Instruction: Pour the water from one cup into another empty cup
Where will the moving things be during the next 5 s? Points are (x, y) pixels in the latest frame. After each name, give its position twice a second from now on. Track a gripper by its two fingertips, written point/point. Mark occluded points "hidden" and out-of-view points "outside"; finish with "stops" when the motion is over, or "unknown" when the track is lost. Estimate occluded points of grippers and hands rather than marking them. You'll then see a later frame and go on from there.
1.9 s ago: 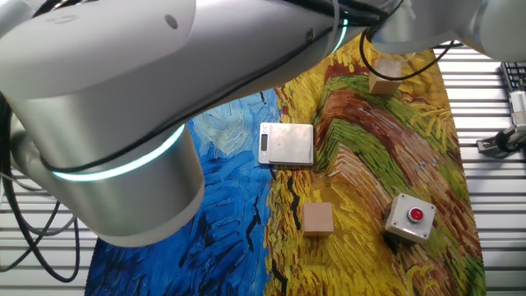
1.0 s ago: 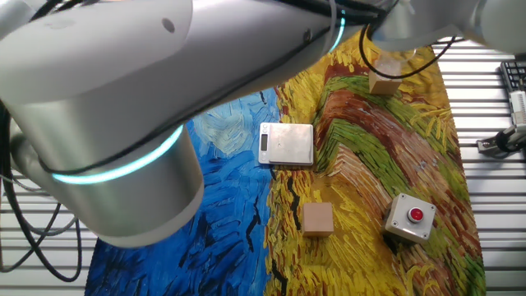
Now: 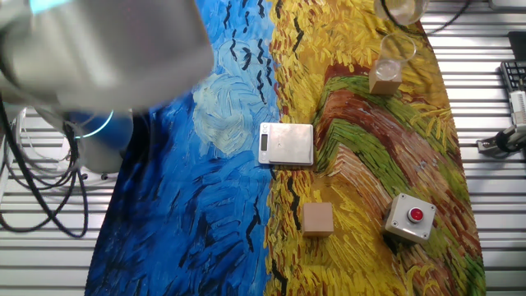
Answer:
clear plastic cup with water: (401, 7) (397, 5) (393, 4) (390, 5) (386, 5) (380, 6) (373, 7) (366, 11) (363, 13) (359, 16) (355, 19)
gripper: outside outside outside outside outside outside outside (387, 0)/(389, 6) (384, 4)/(387, 9) (381, 9)/(384, 14) (379, 9)/(381, 14)

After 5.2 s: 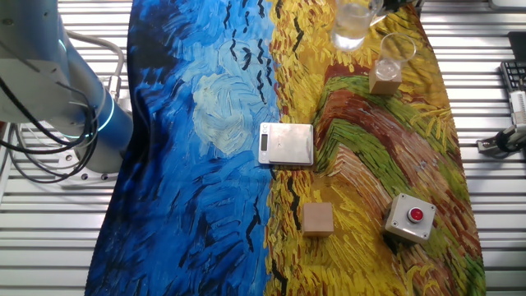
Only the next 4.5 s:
clear plastic cup with water: (353, 20) (355, 18) (352, 19) (352, 21) (354, 22) (353, 22) (342, 27) (326, 37) (320, 43) (313, 49)
gripper: (374, 10)/(377, 16) (376, 9)/(379, 15) (374, 10)/(377, 16) (373, 11)/(376, 16) (373, 11)/(376, 16) (372, 12)/(375, 17) (364, 16)/(367, 21) (343, 28)/(346, 33) (339, 34)/(342, 39) (333, 42)/(336, 47)

